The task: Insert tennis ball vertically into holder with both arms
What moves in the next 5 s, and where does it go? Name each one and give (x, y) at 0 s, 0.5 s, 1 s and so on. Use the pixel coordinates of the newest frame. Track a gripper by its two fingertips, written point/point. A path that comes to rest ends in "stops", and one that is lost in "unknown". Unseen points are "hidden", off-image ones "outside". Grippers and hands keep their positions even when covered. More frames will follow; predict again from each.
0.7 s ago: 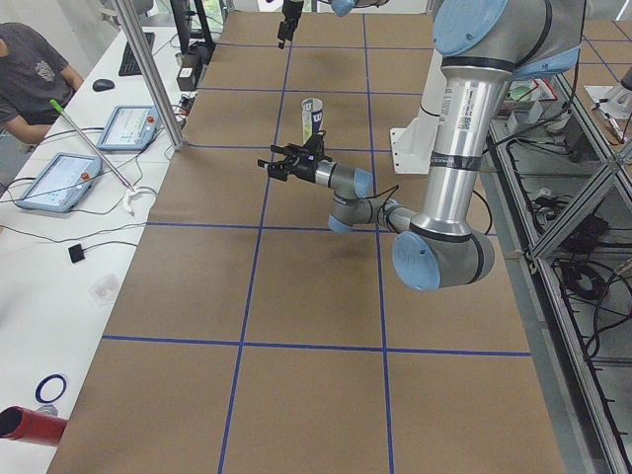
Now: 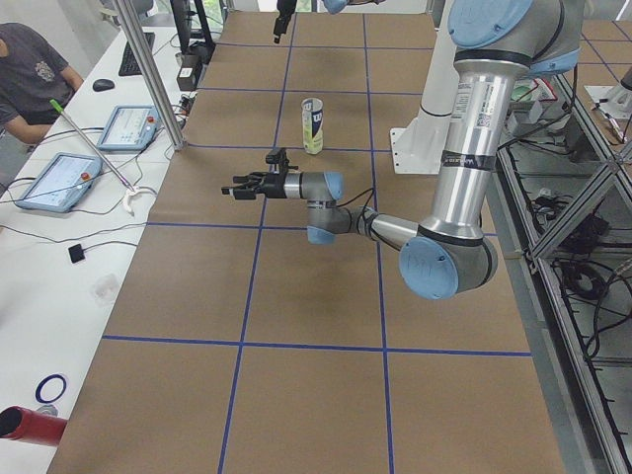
robot's left gripper: (217, 193)/(227, 184) (195, 210)/(208, 198) (204, 225)/(217, 208) (219, 248)/(234, 228) (244, 274)/(251, 243) (263, 286)/(264, 253) (274, 303)/(276, 269) (275, 324)/(284, 291) (278, 331)/(286, 298) (279, 335)/(286, 301) (281, 338)/(287, 303)
robot's right gripper: (278, 43)/(284, 34) (277, 42)/(283, 33) (275, 39)/(280, 29) (277, 33)/(281, 23) (283, 22)/(285, 14) (296, 15)/(296, 8) (300, 12)/(300, 5) (302, 12)/(302, 5) (307, 11)/(306, 4) stops

